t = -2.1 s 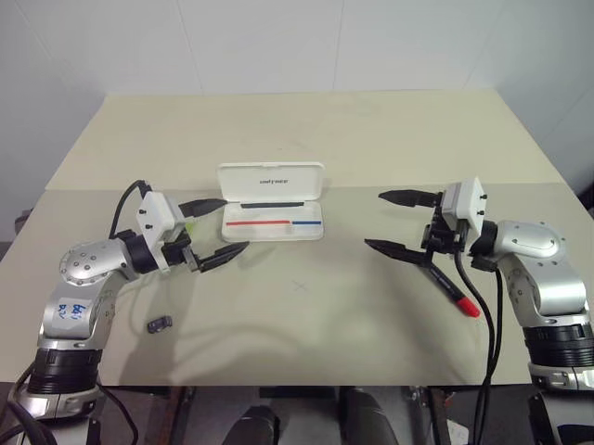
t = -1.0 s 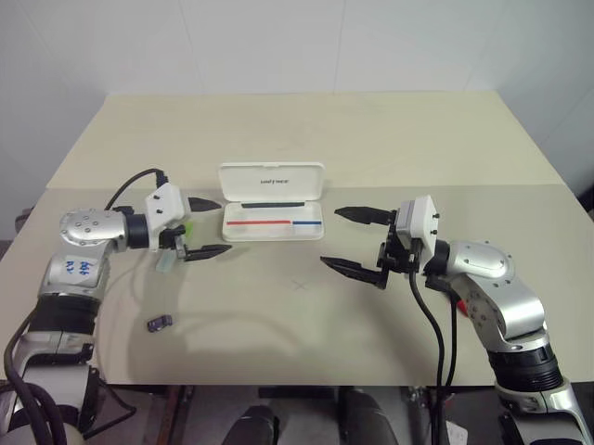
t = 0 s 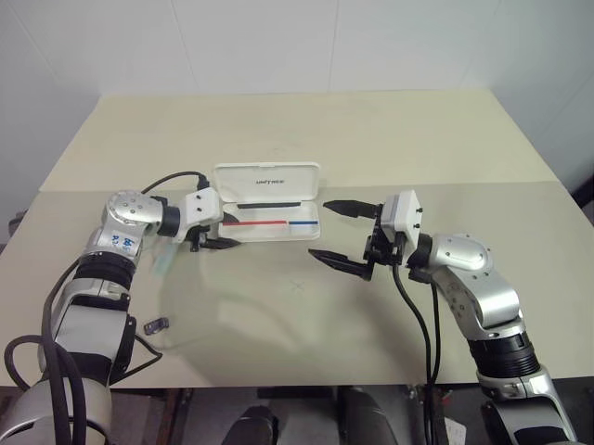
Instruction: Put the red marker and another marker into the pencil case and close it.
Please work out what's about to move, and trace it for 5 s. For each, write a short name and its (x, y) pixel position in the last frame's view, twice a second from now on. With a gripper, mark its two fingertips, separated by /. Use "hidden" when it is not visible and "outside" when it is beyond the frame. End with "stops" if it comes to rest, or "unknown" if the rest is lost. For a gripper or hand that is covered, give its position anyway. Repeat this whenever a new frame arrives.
white pencil case: (267, 203) (267, 203) (274, 213) (282, 226) (292, 248) (291, 261) stops
left gripper: (239, 222)/(241, 243) (244, 228)/(247, 248) (249, 245)/(251, 255) (255, 261)/(257, 270) (262, 285)/(264, 293) (261, 294)/(261, 312) (262, 291)/(259, 323) (258, 285)/(255, 324) (251, 268)/(252, 312) (266, 247)/(273, 292) (273, 252)/(278, 297)
right gripper: (322, 205)/(308, 250) (323, 201)/(308, 247) (333, 203)/(319, 249) (346, 207)/(333, 253) (378, 221)/(368, 265) (379, 221)/(369, 264) (375, 217)/(364, 262) (369, 215)/(358, 259) (381, 219)/(370, 260) (425, 234)/(408, 267) (433, 248)/(412, 276)

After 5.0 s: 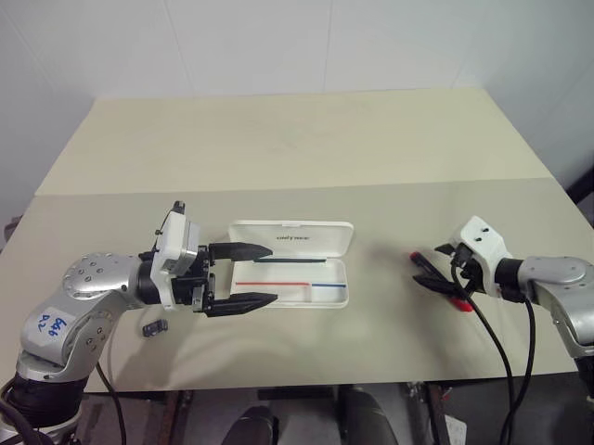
white pencil case: (290, 264) (294, 263) (294, 263) (293, 264) (289, 265) (285, 265) (282, 266) (280, 266) stops
black marker with red cap: (441, 282) (443, 283) (425, 267) (403, 254) (371, 268) (334, 275) (298, 273) (292, 270) (286, 268) stops
pale blue marker with green cap: hidden hidden hidden (169, 252) (164, 254) (160, 255) (157, 257) (154, 258) stops
small dark purple toy car: (153, 329) (161, 324) (158, 326) (155, 329) (152, 332) (149, 334) (146, 336) (143, 338) stops
left gripper: (273, 252)/(278, 297) (272, 248)/(278, 293) (262, 247)/(267, 291) (249, 248)/(255, 292) (239, 260)/(242, 303) (233, 264)/(235, 307) (231, 261)/(235, 305) (230, 261)/(234, 303) stops
right gripper: (433, 248)/(412, 276) (430, 262)/(416, 276) (409, 251)/(401, 261) (386, 238)/(380, 249) (354, 253)/(348, 267) (316, 261)/(313, 277) (282, 261)/(279, 277) (275, 260)/(275, 287) (267, 259)/(271, 297) (266, 256)/(272, 297) (293, 247)/(301, 290)

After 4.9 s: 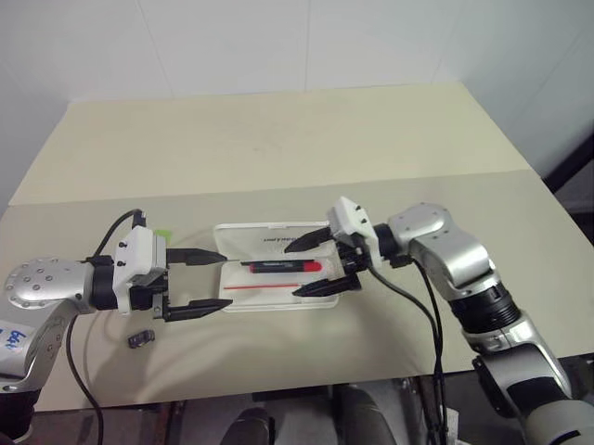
pale blue marker with green cap: (150, 260) (150, 260) (150, 260) (158, 256) (160, 255) (157, 257) (159, 257) (160, 244) (157, 229) (203, 224) (248, 279)
small dark purple toy car: (140, 340) (140, 340) (140, 340) (148, 333) stops
left gripper: (227, 259)/(233, 301) (222, 264)/(228, 304) (191, 257)/(207, 292) (122, 273)/(155, 287) (122, 267)/(156, 274) (135, 263)/(169, 269) (149, 257)/(175, 260) (152, 244)/(171, 248) (148, 226)/(169, 235) (203, 215)/(214, 235) (251, 270)/(253, 291)
right gripper: (284, 250)/(291, 293) (330, 235)/(340, 279) (351, 216)/(354, 261) (351, 212)/(353, 256) (344, 210)/(345, 254) (343, 208)/(343, 251) (343, 205)/(342, 248) (344, 203)/(342, 246) (345, 201)/(342, 245) (362, 213)/(358, 253) (375, 222)/(371, 261)

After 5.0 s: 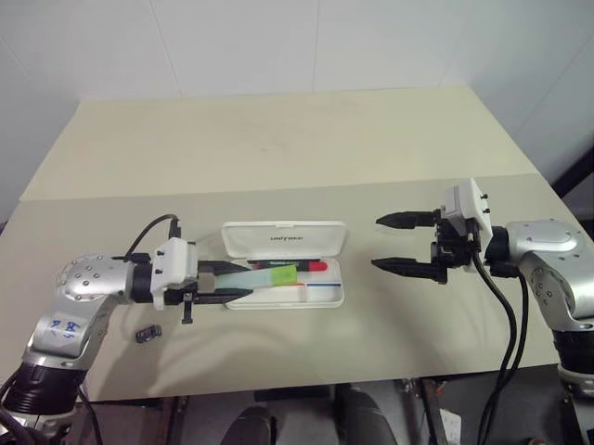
black marker with red cap: (290, 265) (290, 265) (290, 265) (289, 271) (289, 273) (291, 268) (291, 272) (291, 276) stops
pale blue marker with green cap: (248, 279) (265, 292) (252, 294) (263, 286) (263, 302) (265, 294) stops
left gripper: (251, 270)/(253, 291) (265, 283)/(266, 302) (254, 285)/(256, 303) (261, 276)/(265, 297) (259, 274)/(259, 311) (257, 269)/(259, 316) (237, 270)/(243, 322) (165, 297)/(185, 344) (149, 310)/(171, 351) (138, 314)/(162, 350) (148, 325)/(164, 348)
right gripper: (375, 222)/(371, 261) (376, 222)/(368, 261) (376, 221)/(368, 261) (374, 221)/(367, 260) (372, 221)/(364, 260) (366, 222)/(358, 261) (363, 222)/(356, 261) (337, 221)/(336, 265) stops

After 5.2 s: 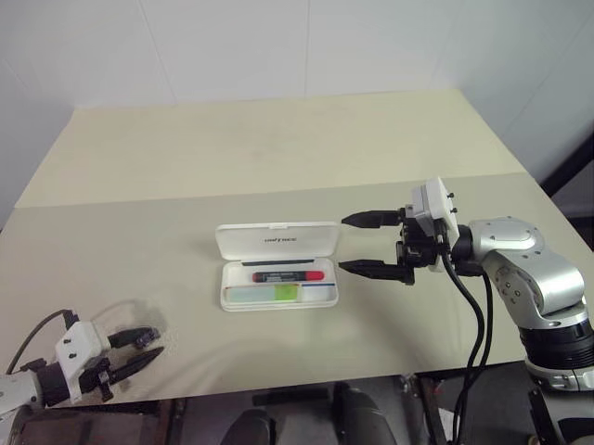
small dark purple toy car: (146, 338) (156, 335) (192, 305) (237, 282) (270, 278) (297, 279) (315, 282) (324, 288) (324, 297) stops
left gripper: (151, 329)/(164, 347) (164, 326)/(170, 334) (197, 296)/(205, 306) (242, 274)/(246, 288) (276, 271)/(278, 285) (303, 273)/(306, 287) (321, 275)/(324, 289) (330, 273)/(333, 294) (321, 271)/(323, 306) (296, 279)/(296, 318) (260, 270)/(263, 312)
right gripper: (341, 221)/(338, 264) (340, 221)/(337, 264) (339, 220)/(335, 263) (359, 229)/(356, 271) (373, 235)/(370, 277) (374, 234)/(370, 276) (374, 234)/(368, 275) (373, 234)/(367, 274) (368, 233)/(362, 274) (361, 231)/(356, 273) (356, 227)/(352, 268)

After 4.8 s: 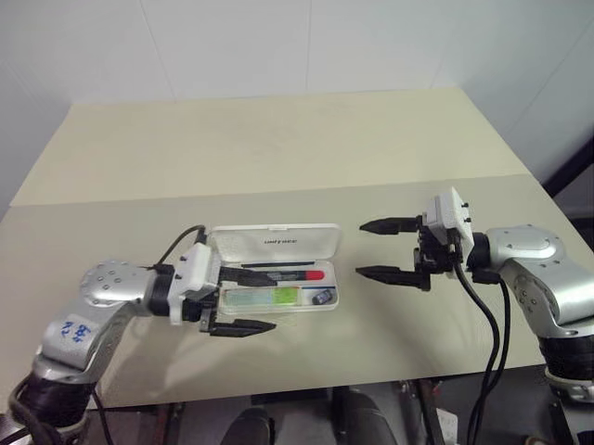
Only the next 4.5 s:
white pencil case: (278, 269) (278, 269) (278, 269) (278, 269) (278, 269) (278, 275) (278, 285) stops
left gripper: (278, 284)/(277, 326) (235, 250)/(243, 291) (187, 237)/(201, 272) (182, 246)/(184, 250) (207, 222)/(209, 226) (230, 229)/(232, 233) (236, 271)/(237, 274) (260, 286)/(260, 289) (270, 291)/(270, 295) (273, 293)/(273, 297)
right gripper: (359, 228)/(355, 270) (352, 224)/(349, 265) (349, 222)/(346, 263) (349, 222)/(346, 263) (349, 221)/(346, 262) (349, 222)/(345, 263) (349, 222)/(344, 263) (351, 237)/(350, 281) (358, 244)/(358, 286) (353, 236)/(351, 280)

